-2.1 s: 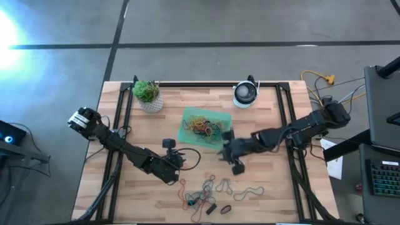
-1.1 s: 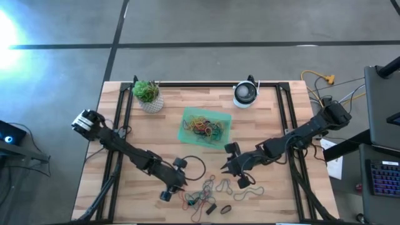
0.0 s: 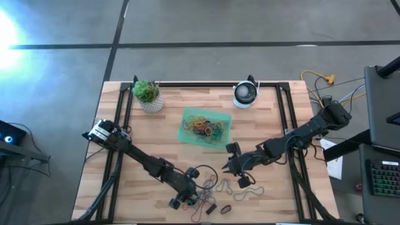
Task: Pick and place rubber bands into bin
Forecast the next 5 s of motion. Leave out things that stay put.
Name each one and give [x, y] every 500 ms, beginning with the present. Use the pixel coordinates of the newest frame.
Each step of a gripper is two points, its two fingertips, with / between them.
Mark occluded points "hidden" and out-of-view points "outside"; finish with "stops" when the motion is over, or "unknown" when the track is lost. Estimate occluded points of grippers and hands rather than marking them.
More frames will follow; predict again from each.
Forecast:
dark green coiled band: [193, 202] [193, 202] hidden hidden hidden hidden hidden [205, 132] stops
robot's left gripper: [197, 196]/[194, 201] [199, 197]/[196, 201] [199, 199]/[197, 204] [197, 201]/[196, 204] [196, 201]/[196, 201] [200, 168]/[200, 169] [204, 132]/[204, 132] [203, 126]/[203, 129] [202, 129]/[202, 134] [202, 143]/[201, 149] [197, 150]/[196, 157]
robot's right gripper: [223, 171]/[223, 169] [223, 171]/[223, 169] [224, 171]/[223, 169] [224, 171]/[223, 169] [224, 171]/[223, 169] [224, 171]/[223, 169] [224, 171]/[224, 169] [225, 171]/[225, 169] [232, 186]/[231, 184] [229, 200]/[227, 198] [225, 206]/[224, 203]

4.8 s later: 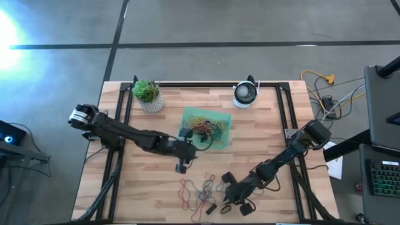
wide black rubber band: [226, 209] [226, 209] [225, 207] [225, 205] [224, 202] [218, 173] [211, 143] [205, 136] stops
robot's left gripper: [198, 149]/[197, 156] [193, 151]/[192, 157] [192, 152]/[192, 158] [192, 152]/[192, 158] [192, 152]/[192, 158] [192, 152]/[192, 158] [188, 148]/[188, 154] [187, 152]/[186, 158] [186, 170]/[184, 176] [189, 175]/[187, 180] [189, 179]/[187, 184]
robot's right gripper: [225, 204]/[224, 202] [226, 206]/[224, 202] [226, 207]/[224, 203] [225, 211]/[224, 208] [224, 200]/[224, 200] [215, 168]/[215, 168] [212, 132]/[212, 132] [211, 133]/[211, 128] [213, 150]/[212, 145] [219, 168]/[217, 163] [220, 168]/[219, 164]

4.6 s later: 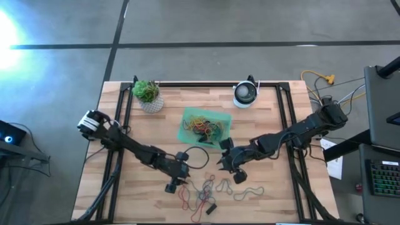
gray rubber band: [192, 195] [192, 195] [192, 195] [194, 194] [194, 169] [193, 141] [198, 136] [202, 132] stops
robot's left gripper: [190, 177]/[188, 183] [189, 179]/[187, 184] [187, 182]/[187, 182] [192, 179]/[192, 179] [196, 160]/[196, 160] [194, 128]/[194, 128] [194, 113]/[194, 113] [196, 119]/[196, 121] [190, 159]/[189, 160] [182, 173]/[182, 174] [183, 172]/[183, 173]

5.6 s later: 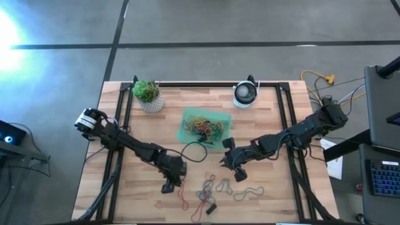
red rubber band: [183, 194] [183, 194] [183, 194] [183, 194] [183, 193] [184, 189] [185, 186] [185, 187] [186, 187] [186, 186] [189, 181]
robot's left gripper: [181, 185]/[180, 186] [186, 183]/[185, 185] [184, 184]/[184, 186] [182, 185]/[182, 189] [184, 182]/[182, 188] [184, 172]/[184, 178] [183, 168]/[183, 174] [185, 177]/[183, 183] [183, 179]/[182, 180] [186, 176]/[186, 176] [189, 172]/[189, 172]

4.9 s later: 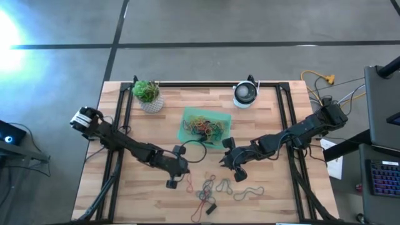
red rubber band: [189, 181] [190, 181] [195, 173] [199, 165] [202, 148] [204, 128] stops
robot's left gripper: [189, 172]/[189, 172] [190, 172]/[190, 172] [196, 174]/[196, 174] [199, 165]/[199, 165] [200, 137]/[200, 137] [201, 122]/[201, 122] [202, 122]/[202, 122] [203, 123]/[203, 125] [205, 142]/[204, 145] [200, 167]/[199, 170] [189, 171]/[188, 174]
robot's right gripper: [221, 165]/[220, 163] [221, 165]/[220, 163] [221, 165]/[220, 163] [221, 165]/[220, 163] [221, 165]/[220, 163] [221, 165]/[220, 163] [221, 165]/[220, 163] [221, 165]/[220, 163] [222, 165]/[221, 163] [217, 177]/[216, 175] [212, 180]/[210, 177]

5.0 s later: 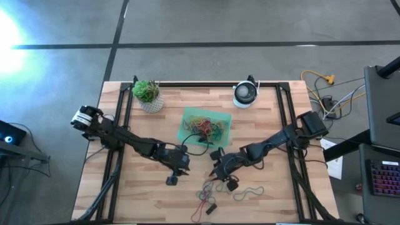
brown rubber band: [208, 187] [208, 187] [208, 187] [208, 185] [208, 175] [210, 158] [210, 144] [211, 131] stops
robot's right gripper: [212, 180]/[210, 177] [213, 182]/[211, 177] [214, 177]/[213, 177] [210, 175]/[210, 175] [211, 164]/[211, 164] [212, 143]/[212, 143] [213, 123]/[213, 123] [215, 132]/[215, 127] [227, 165]/[225, 160] [229, 181]/[227, 176] [229, 179]/[228, 175]

